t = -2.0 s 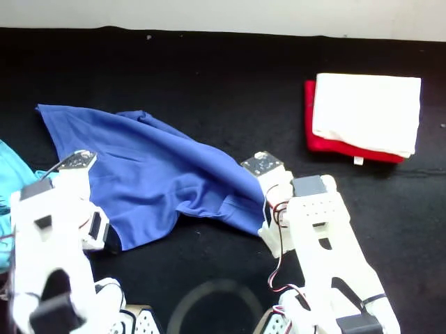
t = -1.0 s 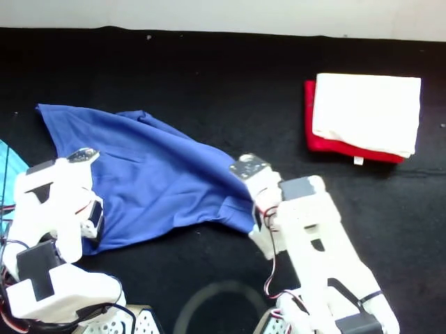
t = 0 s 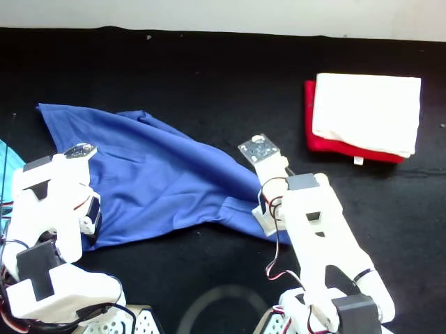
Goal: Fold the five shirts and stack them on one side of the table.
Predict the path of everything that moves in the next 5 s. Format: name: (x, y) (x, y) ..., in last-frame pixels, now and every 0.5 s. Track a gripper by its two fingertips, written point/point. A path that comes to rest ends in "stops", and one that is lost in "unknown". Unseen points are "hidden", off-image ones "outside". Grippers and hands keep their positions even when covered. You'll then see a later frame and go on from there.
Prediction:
royal blue T-shirt: (157, 176) (158, 177) (158, 178) (157, 179) (158, 176) (159, 170) (159, 170) (159, 170) (159, 171) (159, 171) (160, 167)
left gripper: (92, 244)/(86, 244) (92, 244)/(86, 244) (92, 244)/(86, 244) (91, 241)/(85, 240) (89, 236)/(84, 235) stops
right gripper: (268, 215)/(281, 210) (273, 215)/(279, 212) (276, 222)/(282, 219) (275, 220)/(281, 217) (267, 194)/(273, 191) (275, 159)/(281, 156) (277, 171)/(291, 165) (263, 186)/(282, 177) (267, 186)/(281, 179) (268, 194)/(276, 190) (286, 175)/(292, 172)

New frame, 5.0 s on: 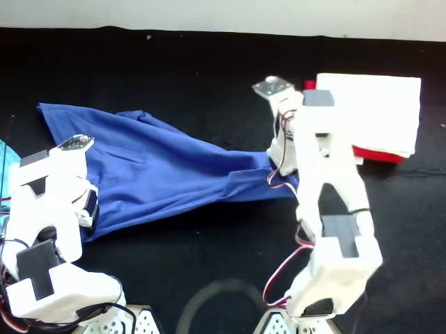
royal blue T-shirt: (160, 167) (160, 177) (160, 178) (160, 178) (160, 179) (164, 182) (165, 183) (165, 182) (165, 179) (179, 164) (211, 142)
left gripper: (89, 235)/(84, 235) (89, 235)/(84, 235) (89, 235)/(84, 235) (89, 235)/(84, 235) (89, 236)/(84, 235) (89, 234)/(84, 234) (89, 233)/(84, 233) (89, 233)/(84, 232) (91, 230)/(86, 229) (98, 202)/(92, 201) (100, 151)/(93, 149)
right gripper: (286, 175)/(292, 172) (286, 216)/(292, 214) (280, 225)/(286, 222) (274, 233)/(281, 230) (258, 250)/(264, 247) (267, 242)/(280, 236) (272, 254)/(282, 249) (278, 249)/(286, 246) (289, 226)/(295, 223) (308, 174)/(315, 171) (336, 111)/(345, 108)

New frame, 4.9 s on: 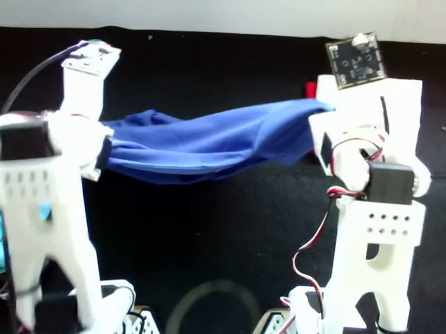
royal blue T-shirt: (206, 143) (235, 141) (248, 148) (261, 168) (254, 201) (254, 210) (231, 189) (234, 154) (229, 175) (227, 177) (229, 188)
left gripper: (103, 156)/(97, 154) (85, 130)/(78, 128) (74, 122)/(67, 120) (83, 127)/(76, 125) (65, 177)/(56, 176) (79, 166)/(72, 164) (117, 120)/(111, 118) (120, 74)/(114, 72) (130, 112)/(125, 111) (126, 120)/(121, 118) (116, 175)/(111, 173)
right gripper: (324, 119)/(332, 116) (385, 78)/(400, 77) (422, 72)/(438, 72) (445, 94)/(445, 97) (445, 197)/(445, 200) (423, 127)/(437, 129) (321, 86)/(330, 83) (316, 50)/(323, 47) (286, 111)/(292, 108) (290, 127)/(296, 124) (299, 152)/(305, 150)

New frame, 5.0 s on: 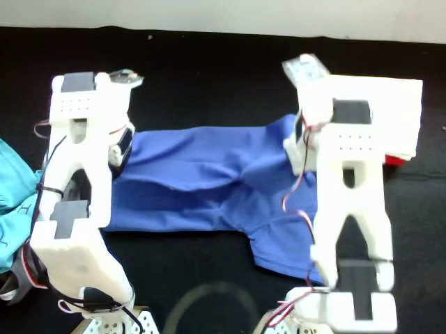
royal blue T-shirt: (229, 188) (226, 191) (227, 195) (227, 196) (227, 197) (226, 197) (224, 190) (219, 173) stops
left gripper: (116, 175)/(111, 173) (116, 193)/(110, 191) (118, 215)/(112, 213) (119, 216)/(111, 213) (127, 184)/(104, 180) (136, 157)/(122, 155) (124, 146)/(117, 145) (116, 134)/(111, 134) (105, 130)/(98, 129) (100, 144)/(85, 140) (116, 193)/(100, 193)
right gripper: (299, 152)/(305, 150) (300, 207)/(306, 205) (314, 225)/(320, 223) (312, 238)/(325, 234) (314, 215)/(329, 211) (283, 174)/(293, 171) (284, 160)/(290, 158) (282, 140)/(289, 138) (282, 119)/(291, 117) (279, 99)/(289, 97) (270, 130)/(282, 127)

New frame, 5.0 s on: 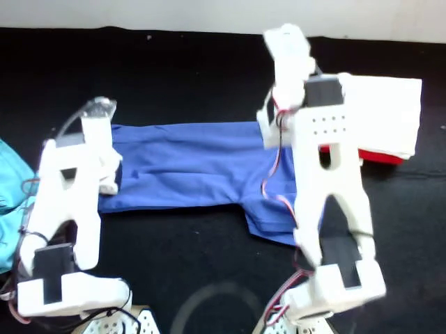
right gripper: (270, 130)/(282, 127) (263, 212)/(273, 209) (261, 213)/(269, 210) (258, 214)/(265, 211) (288, 220)/(295, 218) (301, 208)/(307, 206) (306, 189)/(313, 187) (306, 177)/(312, 175) (293, 204)/(300, 201) (283, 228)/(291, 224) (273, 234)/(284, 228)

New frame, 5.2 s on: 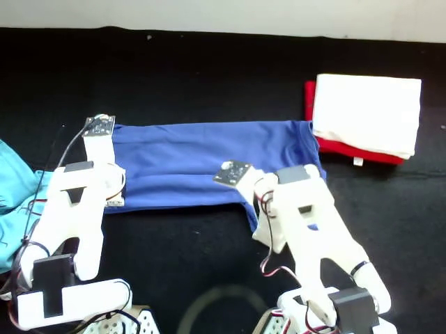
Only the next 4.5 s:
royal blue T-shirt: (220, 173) (220, 173) (220, 173) (218, 169) (216, 165) (219, 171) stops
right gripper: (268, 236)/(280, 229) (275, 220)/(285, 215) (283, 205)/(291, 201) (286, 170)/(292, 166) (280, 139)/(286, 135) (286, 126)/(293, 122) (266, 139)/(274, 136) (252, 138)/(259, 134) (222, 136)/(230, 132) (192, 164)/(199, 159)

